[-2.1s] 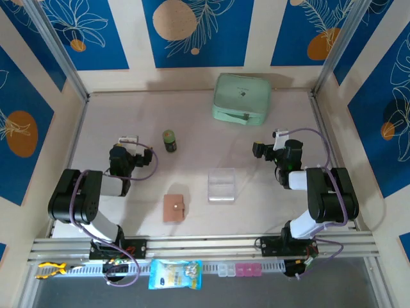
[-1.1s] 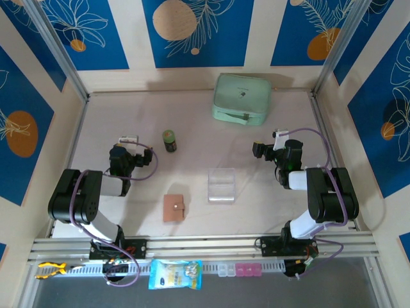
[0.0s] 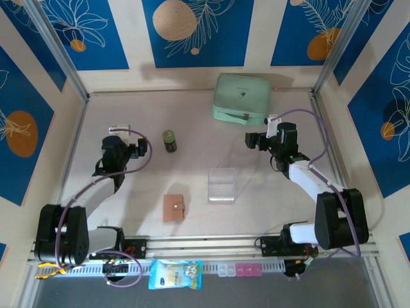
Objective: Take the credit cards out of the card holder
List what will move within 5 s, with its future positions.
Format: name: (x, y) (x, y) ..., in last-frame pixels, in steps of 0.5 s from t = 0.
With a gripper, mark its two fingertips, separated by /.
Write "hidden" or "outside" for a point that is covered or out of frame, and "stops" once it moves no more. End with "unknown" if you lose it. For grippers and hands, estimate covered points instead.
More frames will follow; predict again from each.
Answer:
clear plastic box: (222, 185) (222, 185) (222, 185) (222, 185) (222, 185) (220, 180) (218, 176) (215, 168) (213, 160) (211, 153) (210, 151)
robot's left gripper: (118, 138)/(141, 138) (128, 155)/(150, 151) (144, 168)/(165, 162) (154, 171)/(175, 166) (155, 170)/(176, 165) (155, 170)/(176, 165) (155, 170)/(176, 166) (153, 171)/(174, 166) stops
robot's right gripper: (250, 134)/(270, 132) (232, 153)/(247, 153) (234, 171)/(242, 172) (234, 173)/(238, 174) (235, 174)/(238, 174) (235, 173)/(236, 173) (233, 168)/(233, 168) (225, 153)/(225, 153) (225, 147)/(225, 147) (223, 142)/(223, 142) (222, 141)/(223, 141)

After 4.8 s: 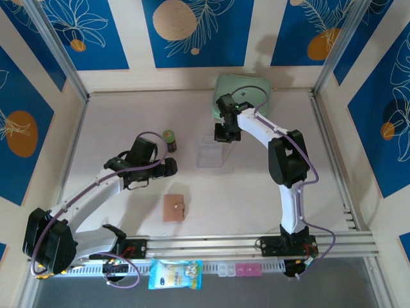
pink-brown leather card holder: (174, 208) (174, 208) (174, 208) (174, 208) (174, 208) (174, 207) (178, 205) (182, 202) (187, 199) (193, 195) (198, 192)
robot's left gripper: (151, 173)/(173, 168) (151, 174)/(173, 169) (153, 177)/(174, 174) (155, 190)/(178, 190) (160, 199)/(183, 201) (162, 204)/(184, 205) (164, 205)/(184, 207) (170, 201)/(188, 202) (186, 193)/(204, 195) (192, 189)/(211, 192) (191, 190)/(210, 193)
robot's right gripper: (223, 141)/(223, 141) (222, 142)/(224, 142) (221, 139)/(224, 139) (220, 141)/(225, 142) (223, 151)/(232, 151) (224, 153)/(235, 154) (224, 152)/(235, 153) (224, 152)/(235, 153) (231, 153)/(242, 154) (234, 157)/(245, 158) (232, 158)/(244, 159)

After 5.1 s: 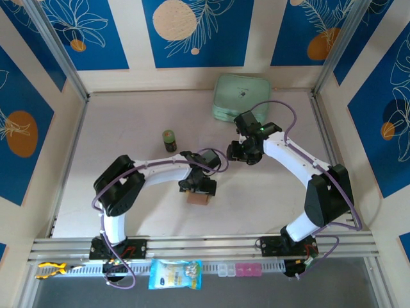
robot's left gripper: (190, 190)/(209, 193) (189, 191)/(207, 193) (187, 192)/(206, 191) (190, 191)/(209, 189) (183, 187)/(201, 185) (183, 190)/(191, 187) (184, 188)/(185, 188) (185, 189)/(185, 189) (187, 190)/(187, 190) (193, 193)/(193, 193) (192, 194)/(192, 194)
robot's right gripper: (232, 158)/(243, 159) (231, 159)/(242, 160) (231, 159)/(243, 160) (231, 159)/(242, 160) (220, 169)/(231, 168) (206, 186)/(215, 185) (200, 188)/(207, 188) (200, 191)/(207, 190) (200, 191)/(206, 190) (202, 191)/(204, 191) (205, 188)/(205, 188)

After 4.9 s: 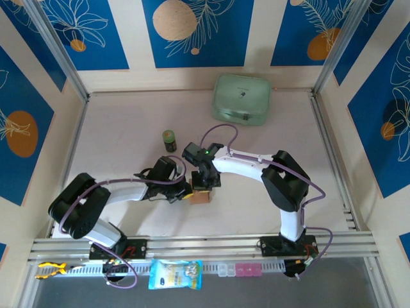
robot's left gripper: (192, 194)/(192, 194) (192, 194)/(192, 194) (191, 193)/(192, 193) (189, 193)/(190, 193) (188, 192)/(189, 192) (186, 191)/(187, 190) (180, 188)/(185, 186) (175, 184)/(182, 180) (177, 187)/(183, 184) (185, 193)/(188, 191) (187, 193)/(189, 192)
robot's right gripper: (204, 189)/(204, 189) (211, 185)/(213, 185) (211, 186)/(215, 186) (211, 188)/(215, 188) (212, 189)/(214, 189) (214, 189)/(214, 189) (216, 187)/(217, 187) (206, 182)/(206, 182) (207, 182)/(208, 182) (229, 190)/(230, 190) (231, 192)/(235, 192)

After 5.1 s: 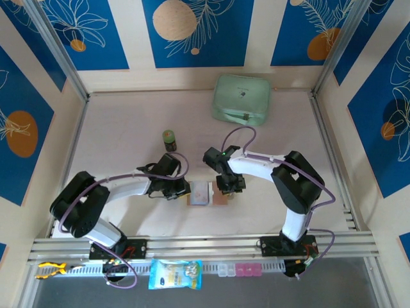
robot's right gripper: (230, 192)/(236, 191) (229, 192)/(240, 189) (219, 181)/(230, 179) (200, 186)/(206, 185) (209, 188)/(213, 188) (208, 192)/(211, 192) (210, 195)/(213, 195) (212, 193)/(217, 192) (220, 190)/(229, 188) (222, 191)/(237, 189) (217, 193)/(239, 190)

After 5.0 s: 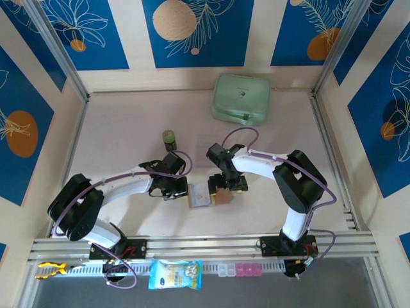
robot's right gripper: (217, 193)/(239, 190) (218, 194)/(238, 192) (216, 194)/(237, 192) (212, 198)/(233, 197) (209, 189)/(227, 189) (199, 189)/(207, 190) (200, 195)/(206, 196) stops

